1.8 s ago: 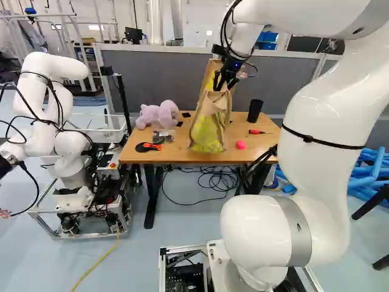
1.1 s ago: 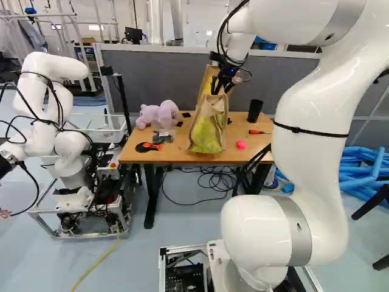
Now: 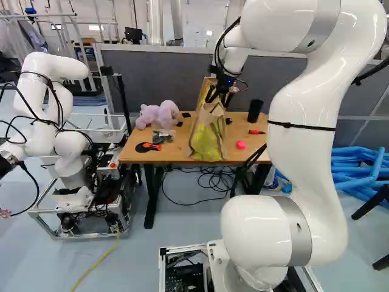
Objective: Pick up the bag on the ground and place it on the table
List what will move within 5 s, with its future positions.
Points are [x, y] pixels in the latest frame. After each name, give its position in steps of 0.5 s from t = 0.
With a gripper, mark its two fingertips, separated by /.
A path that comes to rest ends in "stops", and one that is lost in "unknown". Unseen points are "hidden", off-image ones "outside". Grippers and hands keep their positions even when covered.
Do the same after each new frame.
brown and yellow paper bag: [209, 122] [209, 122] [209, 122] [209, 122] [209, 122] [209, 122] [209, 122] [209, 121] [208, 117] [207, 112] [206, 108]
robot's right gripper: [208, 115]/[213, 116] [201, 107]/[223, 112] [202, 100]/[224, 106] [202, 93]/[225, 99] [203, 86]/[227, 92] [203, 79]/[228, 85] stops

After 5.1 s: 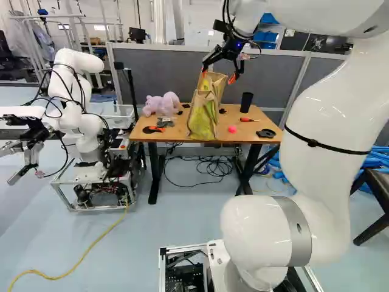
brown and yellow paper bag: [205, 108] [204, 104] [203, 100] [202, 97] stops
robot's right gripper: [203, 78]/[228, 84] [203, 78]/[228, 84] [203, 78]/[228, 84] [203, 78]/[228, 84] [203, 78]/[228, 84] [204, 79]/[228, 85] [204, 83]/[228, 88] [205, 89]/[229, 93] [205, 96]/[230, 99] [206, 105]/[230, 106] [205, 114]/[230, 114]

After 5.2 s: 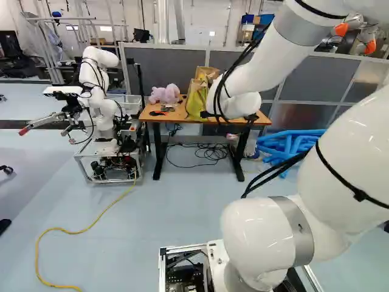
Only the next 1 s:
robot's right gripper: [205, 117]/[230, 117] [203, 123]/[229, 123] [202, 127]/[228, 127]

